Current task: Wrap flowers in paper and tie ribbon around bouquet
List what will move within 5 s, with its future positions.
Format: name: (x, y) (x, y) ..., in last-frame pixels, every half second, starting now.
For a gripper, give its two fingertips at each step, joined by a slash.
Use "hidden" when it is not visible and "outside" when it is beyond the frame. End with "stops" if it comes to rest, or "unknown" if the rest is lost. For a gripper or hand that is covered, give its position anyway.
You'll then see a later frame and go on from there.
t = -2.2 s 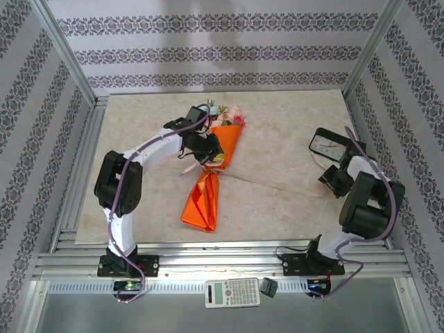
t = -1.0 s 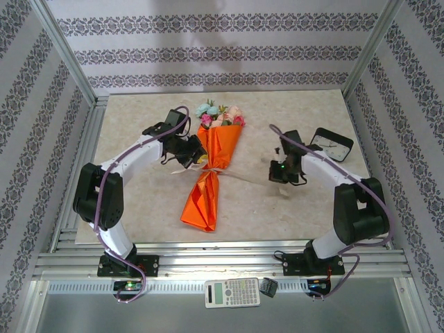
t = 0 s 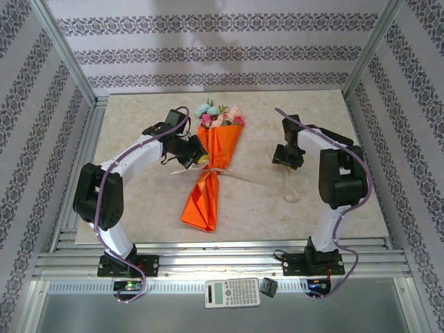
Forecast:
beige ribbon: (250, 180) (249, 179) (241, 174) (219, 154) (205, 157) (206, 162) (198, 171) (194, 169) stops
robot's left gripper: (206, 158)/(206, 158) (207, 158)/(207, 158) (205, 156)/(205, 156) (205, 168)/(205, 168) (213, 172)/(213, 172) (214, 176)/(214, 176) (208, 156)/(208, 156) (198, 147)/(198, 147) (196, 147)/(196, 147) stops
robot's right gripper: (278, 164)/(287, 167) (282, 164)/(282, 164) (254, 126)/(254, 126) (171, 106)/(171, 106) (150, 149)/(150, 149) (152, 162)/(159, 162) (206, 125)/(215, 126) (183, 170)/(192, 169) (162, 186)/(173, 185) (162, 185)/(173, 185) (171, 186)/(176, 186)

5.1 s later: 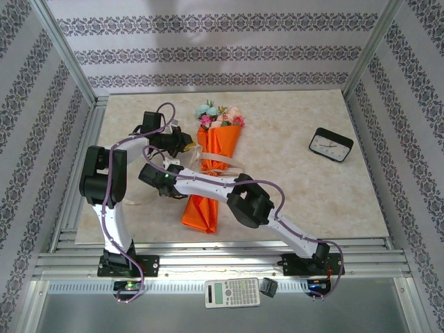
beige ribbon: (196, 167) (196, 167) (196, 167) (197, 166) (198, 165) (197, 165) (201, 167) (209, 169) (216, 167) (217, 172) (214, 178)
robot's left gripper: (195, 143)/(195, 143) (194, 142)/(194, 142) (193, 145)/(193, 145) (193, 144)/(193, 144) (193, 145)/(193, 145) (197, 147)/(197, 147) (199, 151)/(199, 151) (197, 151)/(197, 151) (198, 152)/(198, 152) (197, 153)/(197, 153) (197, 157)/(197, 157)
robot's right gripper: (174, 186)/(176, 186) (160, 187)/(172, 185) (156, 186)/(170, 184) (167, 187)/(167, 187) (151, 174)/(151, 174) (152, 171)/(152, 171) (195, 159)/(195, 159) (245, 162)/(245, 162) (272, 164)/(272, 164) (277, 188)/(278, 188) (250, 179)/(258, 182)

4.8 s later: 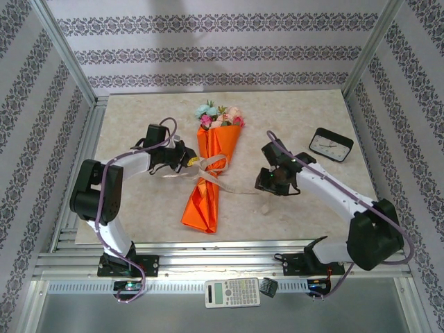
robot's right gripper: (260, 187)/(268, 190) (219, 175)/(226, 182) (205, 174)/(208, 185) (212, 178)/(212, 180) (213, 167)/(214, 179) (209, 172)/(210, 175) (216, 169)/(216, 169) (233, 173)/(233, 174) (230, 173)/(230, 174) (224, 162)/(225, 174) (207, 150)/(208, 159)

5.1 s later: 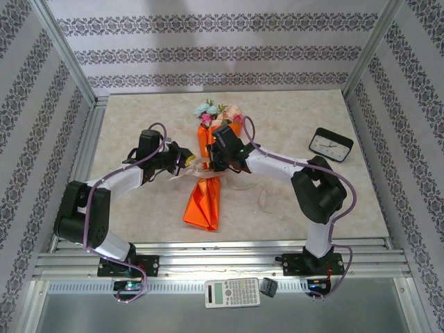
robot's left gripper: (194, 156)/(194, 156) (195, 156)/(195, 156) (193, 160)/(193, 160) (193, 164)/(193, 164) (193, 170)/(193, 168) (180, 183)/(182, 174) (186, 178)/(191, 168) (199, 186)/(206, 171) (204, 176)/(210, 161) (202, 175)/(207, 161) (195, 172)/(203, 157)
robot's right gripper: (207, 152)/(208, 161) (208, 160)/(208, 163) (212, 160)/(212, 160) (213, 169)/(213, 169) stops

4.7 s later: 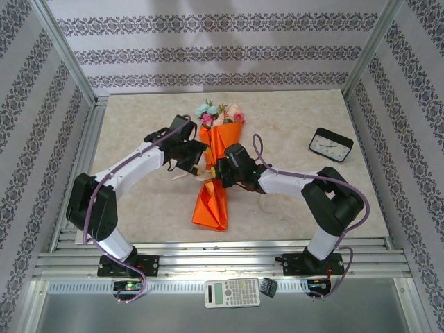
robot's left gripper: (200, 168)/(206, 154) (196, 176)/(205, 160) (197, 185)/(206, 168) (198, 187)/(207, 171) (199, 184)/(205, 173) (201, 180)/(204, 174) (199, 180)/(202, 175) (201, 176)/(201, 176) (200, 170)/(200, 170) (199, 166)/(199, 165) (201, 165)/(201, 165)

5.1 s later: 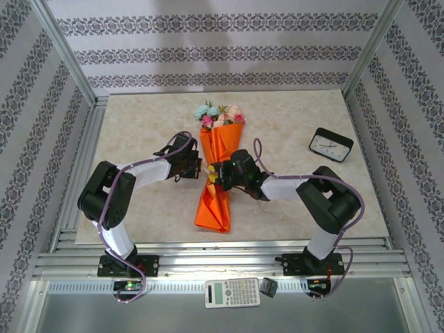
robot's left gripper: (200, 165)/(200, 164) (199, 162)/(200, 162) (200, 162)/(200, 162) (201, 160)/(201, 160) (200, 171)/(201, 163) (202, 172)/(202, 160) (206, 174)/(206, 163) (209, 170)/(209, 167) (208, 169)/(208, 168) stops
robot's right gripper: (210, 168)/(210, 174) (216, 159)/(217, 170) (207, 160)/(207, 170) (208, 164)/(208, 167) (208, 164)/(208, 164) (211, 165)/(212, 165) (212, 164)/(213, 164) (212, 163)/(212, 163) (213, 160)/(215, 169) (222, 162)/(223, 168) (221, 162)/(222, 168)

